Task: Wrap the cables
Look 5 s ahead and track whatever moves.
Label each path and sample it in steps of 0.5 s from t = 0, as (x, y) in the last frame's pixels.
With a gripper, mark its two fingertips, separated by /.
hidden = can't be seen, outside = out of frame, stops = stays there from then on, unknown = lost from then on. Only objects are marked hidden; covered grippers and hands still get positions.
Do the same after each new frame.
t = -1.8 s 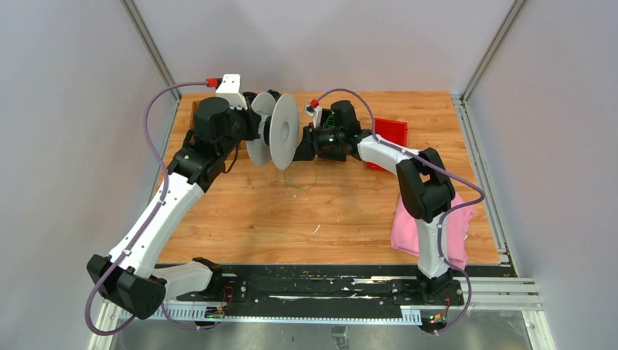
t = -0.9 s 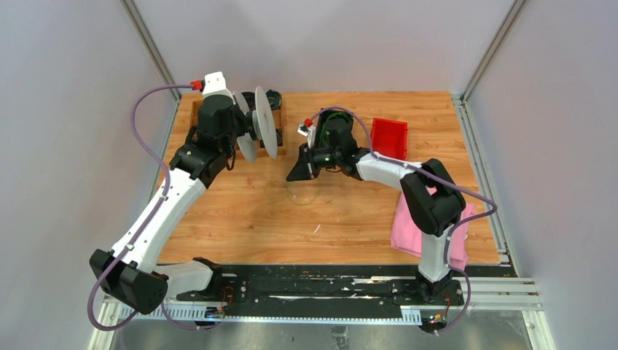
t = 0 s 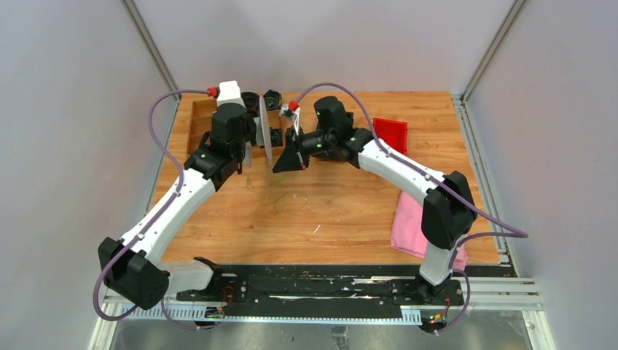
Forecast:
white cable spool: (257, 130) (263, 131) (263, 136) (266, 144) (271, 151) (273, 155) (273, 156) (275, 154) (276, 152) stops
thin green cable: (285, 195) (289, 191) (282, 158) (280, 145) (281, 143) (286, 141) (295, 139) (297, 143) (294, 146) (296, 145) (315, 131)
robot's left gripper: (240, 119)/(240, 119) (247, 118)/(247, 118) (249, 123)/(249, 123) (257, 129)/(257, 129) (263, 136)/(263, 136) (266, 140)/(266, 140) (266, 141)/(266, 141) (267, 138)/(267, 138) stops
robot's right gripper: (273, 171)/(273, 170) (273, 156)/(274, 156) (276, 139)/(276, 138) (280, 129)/(280, 128) (285, 125)/(285, 125) (291, 123)/(291, 122) (306, 116)/(310, 110) (312, 136)/(317, 124) (304, 153)/(309, 144) (304, 151)/(305, 150) (341, 117)/(342, 117)

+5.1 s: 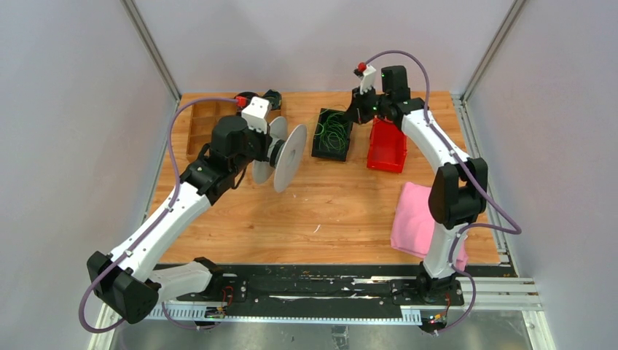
white cable spool: (280, 154) (277, 147) (267, 130) (258, 109) (256, 96) (253, 94) (254, 99) (258, 113) (262, 124) (271, 134) (277, 143)
thin green cable: (318, 130) (322, 127) (322, 126) (313, 126) (299, 130) (284, 140) (274, 148) (270, 151) (274, 136) (281, 129) (289, 123)
robot's left gripper: (271, 137)/(271, 137) (267, 131)/(267, 131) (253, 115)/(253, 115) (242, 94)/(242, 94) (239, 82)/(239, 82) (236, 80)/(236, 80) (237, 81)/(237, 81) (244, 101)/(244, 101) (247, 110)/(247, 110) (262, 120)/(262, 120) (270, 129)/(270, 129)
robot's right gripper: (344, 117)/(344, 117) (363, 128)/(364, 128) (372, 138)/(372, 137) (351, 148)/(351, 148) (332, 165)/(332, 165) (311, 190)/(311, 189) (285, 206)/(285, 205) (275, 176)/(275, 175) (282, 138)/(282, 137) (289, 117)/(289, 116) (299, 97)/(299, 96)

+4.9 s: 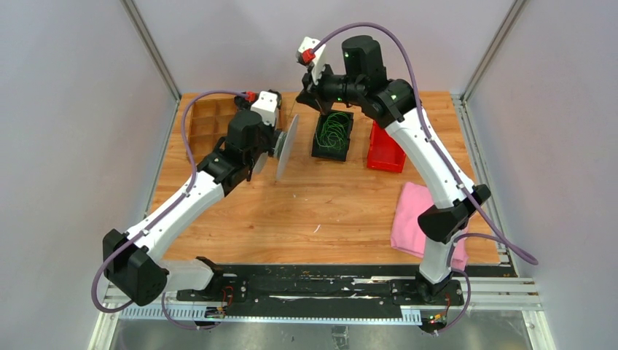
white cable spool: (276, 143) (285, 147) (287, 149) (288, 146) (288, 138) (279, 131) (271, 127) stops
thin green cable: (289, 124) (296, 121) (303, 129) (308, 137) (311, 145) (302, 143) (294, 143) (286, 147) (279, 151) stops
robot's left gripper: (269, 128)/(269, 128) (278, 132)/(278, 132) (281, 134)/(281, 134) (281, 128)/(281, 128) (277, 121)/(277, 121) (267, 118)/(267, 118) (252, 111)/(252, 111) (245, 110)/(245, 110) (242, 113)/(242, 113) (245, 118)/(245, 118) (250, 115)/(250, 115)
robot's right gripper: (297, 99)/(298, 99) (308, 91)/(309, 90) (316, 105)/(316, 105) (317, 129)/(318, 129) (315, 136)/(316, 136) (315, 149)/(316, 149) (315, 164)/(315, 164) (299, 183)/(299, 183) (283, 190)/(283, 189) (274, 177)/(274, 176) (274, 169)/(274, 168)

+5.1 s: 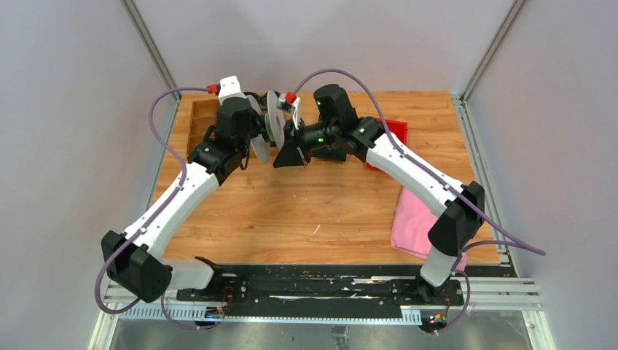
white cable spool: (267, 125) (270, 129) (275, 138) (282, 146) (287, 151) (290, 156) (293, 163) (294, 163) (294, 161) (294, 158) (291, 151)
thin green cable: (275, 148) (280, 145) (293, 144) (303, 143) (309, 135) (310, 131) (311, 140) (312, 145) (313, 148) stops
robot's left gripper: (251, 116)/(251, 116) (256, 119)/(256, 119) (264, 126)/(264, 126) (274, 130)/(274, 130) (280, 135)/(280, 135) (284, 140)/(284, 140) (287, 147)/(287, 147) (289, 147)/(289, 147) (291, 146)/(291, 146) (286, 141)/(286, 141) (279, 134)/(279, 134)
robot's right gripper: (273, 166)/(273, 165) (272, 155)/(273, 154) (280, 141)/(280, 141) (291, 130)/(291, 129) (305, 118)/(306, 117) (315, 116)/(316, 116) (317, 124)/(317, 124) (320, 134)/(320, 134) (320, 142)/(320, 141) (326, 150)/(326, 150) (323, 157)/(323, 157)

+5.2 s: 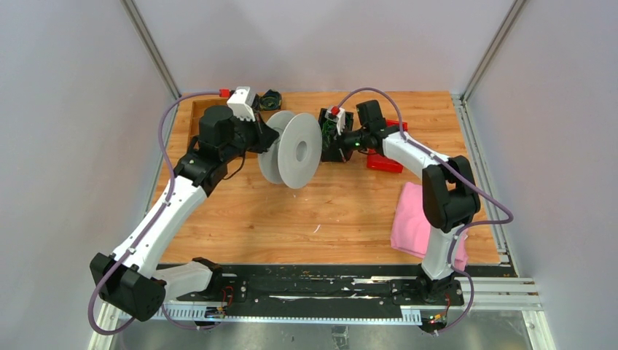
white cable spool: (291, 149) (288, 143) (284, 135) (282, 130) (279, 127) (278, 126) (274, 126) (274, 129) (278, 132) (281, 134) (283, 138)
thin green cable: (309, 151) (305, 150) (298, 151) (292, 149) (286, 148) (283, 149) (278, 149) (276, 146) (278, 142) (282, 140) (284, 142)
robot's left gripper: (278, 132)/(278, 132) (273, 128)/(273, 128) (267, 122)/(267, 122) (263, 119)/(263, 119) (262, 117)/(262, 117) (260, 116)/(260, 116) (257, 117)/(257, 117) (259, 118)/(259, 118) (265, 120)/(265, 120) (270, 121)/(270, 121) (272, 124)/(272, 124)
robot's right gripper: (323, 159)/(323, 159) (321, 160)/(321, 160) (307, 167)/(308, 167) (299, 171)/(299, 171) (296, 169)/(296, 170) (291, 174)/(291, 174) (287, 178)/(287, 178) (279, 174)/(279, 173) (278, 167)/(278, 167) stops

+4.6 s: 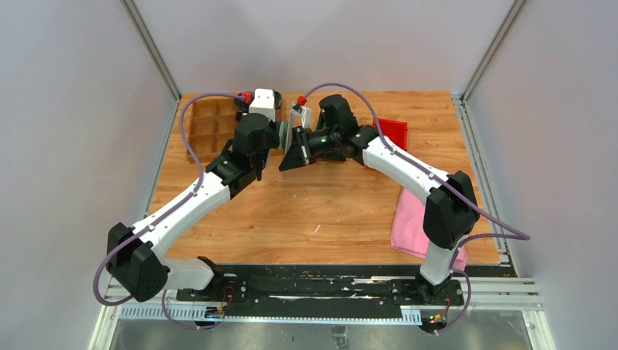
white cable spool: (282, 134) (284, 140) (286, 145) (288, 149) (291, 153) (292, 159) (297, 170) (297, 163) (297, 155) (297, 147) (297, 144)
thin green cable: (283, 139) (284, 144) (286, 148) (288, 151) (291, 154) (292, 158) (298, 165) (302, 160) (305, 154) (309, 148) (308, 146)
robot's left gripper: (270, 122)/(270, 122) (273, 125)/(273, 125) (278, 135)/(278, 135) (284, 137)/(284, 137) (290, 136)/(290, 136) (293, 145)/(293, 145) (293, 155)/(293, 155) (282, 151)/(282, 151) (281, 144)/(281, 144) (281, 136)/(281, 136) (282, 133)/(282, 133)
robot's right gripper: (279, 169)/(279, 169) (278, 166)/(278, 166) (281, 167)/(281, 167) (286, 166)/(287, 166) (289, 164)/(289, 164) (291, 160)/(291, 159) (298, 148)/(299, 146) (340, 135)/(348, 129) (337, 160)/(343, 157) (331, 155)/(338, 152) (326, 150)/(330, 149)

